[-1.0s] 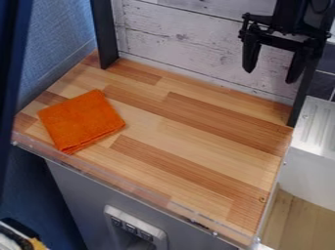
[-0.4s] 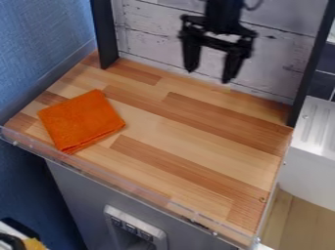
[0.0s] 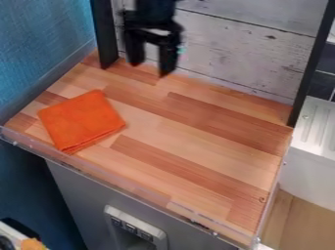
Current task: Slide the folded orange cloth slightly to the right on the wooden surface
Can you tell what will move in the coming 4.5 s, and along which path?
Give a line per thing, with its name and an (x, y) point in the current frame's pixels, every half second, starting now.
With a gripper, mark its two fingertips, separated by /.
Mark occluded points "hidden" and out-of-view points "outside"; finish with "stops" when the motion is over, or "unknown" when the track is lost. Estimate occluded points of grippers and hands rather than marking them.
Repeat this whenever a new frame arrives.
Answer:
folded orange cloth: (81, 121) (81, 121) (81, 121) (81, 121) (81, 121) (81, 121) (82, 122) (86, 123) (94, 124) (94, 124)
black robot gripper: (135, 66)/(163, 77) (85, 63)/(108, 75) (70, 63)/(84, 73) (72, 81)/(78, 87) (77, 103)/(80, 107) (81, 113)/(84, 117) (82, 113)/(85, 116) (87, 111)/(95, 114) (118, 105)/(141, 112) (160, 104)/(196, 116)

